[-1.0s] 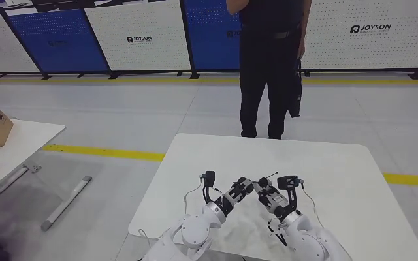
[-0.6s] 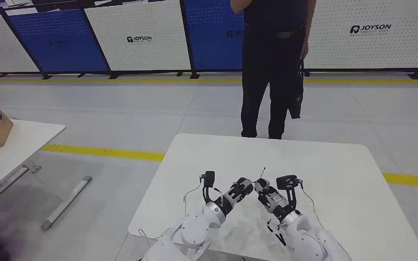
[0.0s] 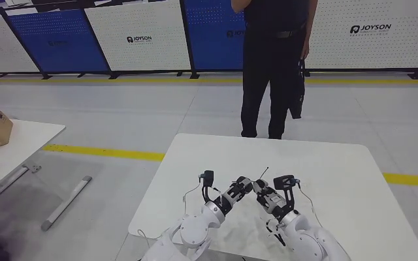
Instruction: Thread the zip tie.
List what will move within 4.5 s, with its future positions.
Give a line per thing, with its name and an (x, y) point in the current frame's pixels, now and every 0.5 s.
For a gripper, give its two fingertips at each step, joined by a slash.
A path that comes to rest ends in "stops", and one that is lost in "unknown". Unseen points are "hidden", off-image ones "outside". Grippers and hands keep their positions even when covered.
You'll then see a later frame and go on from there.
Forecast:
black zip tie: (253, 180) (251, 180) (250, 181) (248, 181) (247, 181) (245, 180) (239, 174) (227, 172) (222, 170) (219, 169)
robot's left gripper: (250, 178)/(250, 178) (250, 177)/(250, 176) (250, 176)/(250, 176) (250, 176)/(250, 175) (251, 176)/(251, 176) (253, 177)/(253, 177) (242, 170)/(242, 170) (230, 168)/(230, 167) (224, 164)/(224, 164) (222, 165)/(222, 165)
robot's right gripper: (253, 182)/(253, 182) (252, 184)/(252, 184) (251, 185)/(251, 185) (251, 186)/(251, 186) (251, 187)/(252, 187) (251, 188)/(251, 188) (250, 186)/(260, 183) (272, 181)/(290, 181) (299, 174)/(308, 181) (325, 173)/(327, 184)

